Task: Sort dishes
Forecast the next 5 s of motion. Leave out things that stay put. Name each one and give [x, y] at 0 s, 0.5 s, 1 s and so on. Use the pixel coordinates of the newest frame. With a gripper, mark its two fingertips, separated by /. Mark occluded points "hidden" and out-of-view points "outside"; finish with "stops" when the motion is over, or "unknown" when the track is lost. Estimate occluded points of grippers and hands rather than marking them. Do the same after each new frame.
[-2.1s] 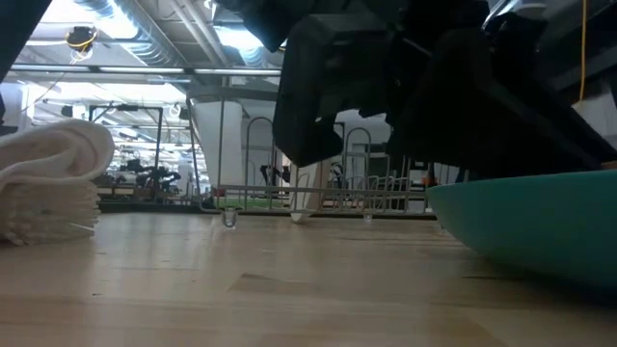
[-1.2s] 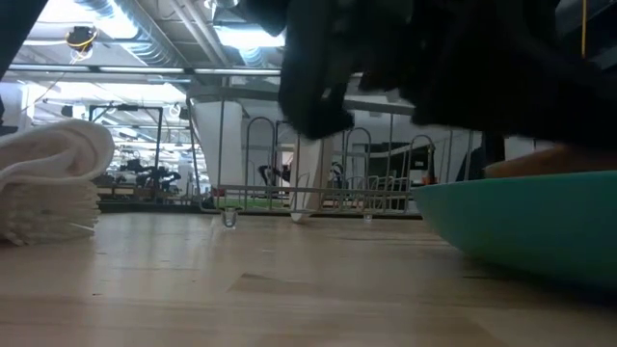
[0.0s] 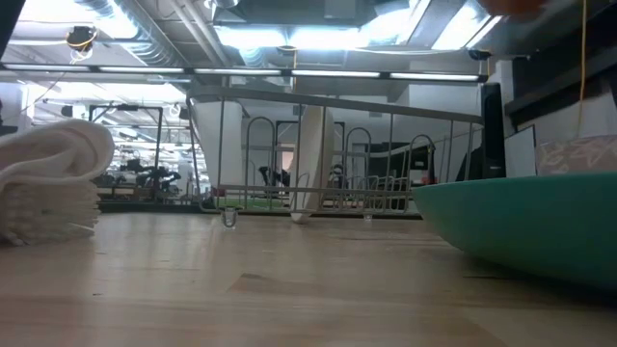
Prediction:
orange divided plate: [513, 0] hidden [408, 3] [402, 12] hidden hidden hidden [368, 66] [363, 78] [362, 93] [367, 115]
robot's left gripper: outside outside outside outside outside outside outside [380, 6]/[380, 6] [374, 18]/[374, 18] [384, 50]/[384, 50] [385, 60]/[385, 60]

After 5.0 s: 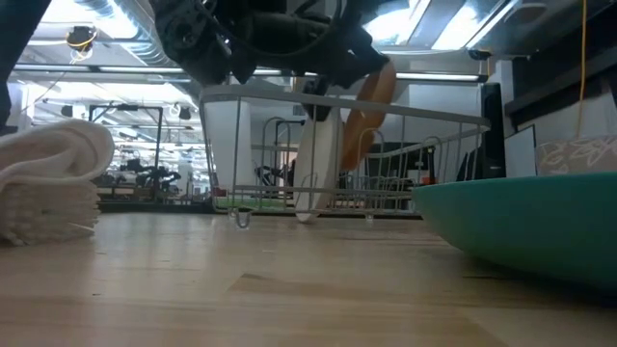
orange divided plate: [367, 115] [366, 120] [366, 121] [366, 121] [365, 122] [360, 122] [356, 122] stops
wire dish rack: [343, 154] [343, 154] [343, 154] [343, 154] [340, 154] [333, 154] [326, 154] stops
robot's left gripper: [385, 60]/[385, 60] [383, 72]/[383, 72] [383, 72]/[383, 72] [383, 72]/[383, 72] [383, 72]/[383, 72] [381, 73]/[381, 73] [383, 72]/[383, 72] stops
robot's right gripper: outside outside [504, 82]/[495, 72] [477, 105]/[468, 97] [481, 147]/[471, 140] [467, 154]/[454, 149] [467, 154]/[454, 149] [466, 152]/[454, 146] [457, 96]/[448, 93] [417, 34]/[417, 38] [374, 47]/[378, 52]

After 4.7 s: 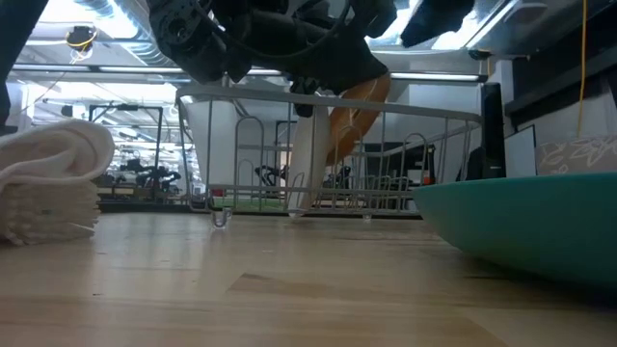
orange divided plate: [355, 119] [356, 118] [357, 117] [358, 117] [361, 119] [362, 120] [359, 123] [365, 134] [378, 150] [390, 167] [392, 169]
wire dish rack: [328, 154] [328, 154] [328, 154] [328, 154] [331, 153] [332, 153] [332, 153] [332, 153] [334, 153] [339, 153] [342, 153]
robot's left gripper: [383, 69]/[383, 69] [385, 68]/[385, 68] [385, 68]/[385, 68] [389, 65]/[389, 65] [394, 70]/[394, 70] [394, 75]/[394, 75] [391, 82]/[391, 82] [387, 93]/[387, 93] [387, 95]/[387, 95] [405, 60]/[405, 60] outside
robot's right gripper: [400, 40]/[402, 46] [370, 50]/[376, 55] [372, 55]/[379, 60] [368, 47]/[373, 55] [367, 44]/[371, 53] [367, 43]/[371, 53] [373, 28]/[376, 36] [407, 72]/[410, 73] [421, 102]/[423, 100] [428, 81]/[428, 79] [408, 85]/[404, 86]

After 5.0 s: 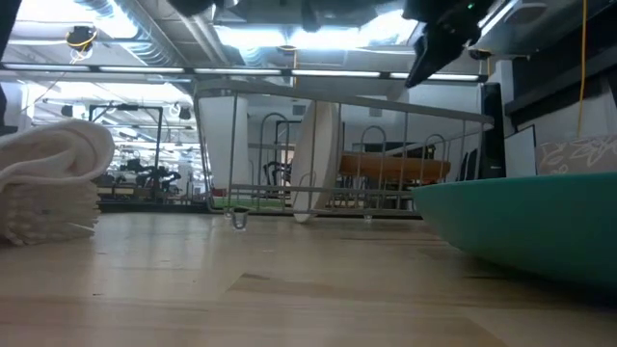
orange divided plate: [392, 169] [392, 169] [392, 169] [392, 169] [392, 169] [398, 168] [401, 152] [394, 110] [388, 83] [390, 78] [384, 67]
white plate: [316, 160] [316, 160] [316, 160] [316, 160] [316, 160] [322, 160] [329, 160] stops
wire dish rack: [342, 153] [342, 153] [342, 153] [342, 153] [342, 153] [349, 153] [357, 153] stops
robot's left gripper: outside [348, 3]/[348, 3] [333, 35]/[333, 35] [326, 49]/[326, 49] [324, 52]/[324, 52] [325, 51]/[325, 51] [325, 51]/[325, 51] [346, 54]/[346, 54] [339, 73]/[339, 73] [350, 42]/[351, 41] [338, 38]/[349, 39]
robot's right gripper: [408, 85]/[404, 86] [396, 141]/[392, 142] [380, 143]/[378, 143] [386, 164]/[384, 164] [388, 164]/[387, 165] [388, 164]/[388, 165] [386, 143]/[386, 143] [383, 95]/[383, 95] [378, 66]/[378, 66] [379, 62]/[379, 62] [367, 47]/[367, 47]

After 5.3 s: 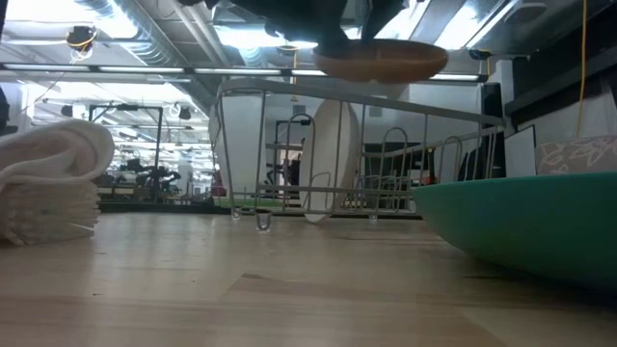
orange divided plate: [381, 61] [373, 59] [368, 63] [365, 64] [372, 39] [360, 34] [363, 58] [371, 88] [378, 118] [374, 125] [368, 126]
robot's left gripper: [338, 43]/[347, 44] [339, 49]/[342, 50] [337, 54]/[337, 54] [337, 44]/[338, 44] [344, 27]/[344, 27] [341, 30]/[341, 30] [353, 49]/[353, 49] [374, 69]/[374, 69] [384, 79]/[384, 79] [378, 86]/[378, 87] [376, 87]/[376, 87]
robot's right gripper: [364, 41]/[364, 41] [357, 37]/[357, 37] [349, 33]/[349, 33] outside outside outside outside outside [409, 31]/[409, 31] [404, 57]/[404, 57] [389, 60]/[389, 60]

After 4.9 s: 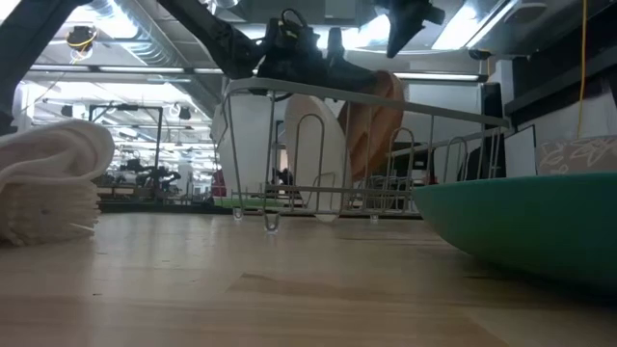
orange divided plate: [368, 126] [367, 126] [369, 135] [370, 136] [373, 130] [372, 131] [371, 131] [369, 131] [366, 136] [366, 139] [366, 142]
robot's left gripper: [377, 85]/[377, 85] [376, 88]/[375, 90] [380, 91]/[379, 94] [385, 92]/[383, 100] [382, 73]/[379, 82] [379, 83]/[375, 92] [382, 72]/[379, 80] [377, 84]/[373, 88] [368, 91]/[364, 94] [366, 103]/[363, 105] [371, 100]/[367, 104]
robot's right gripper: [390, 56]/[390, 56] [391, 76]/[391, 76] [388, 81]/[388, 81] [387, 82]/[387, 82] [382, 94]/[382, 94] [377, 90]/[377, 90] stops

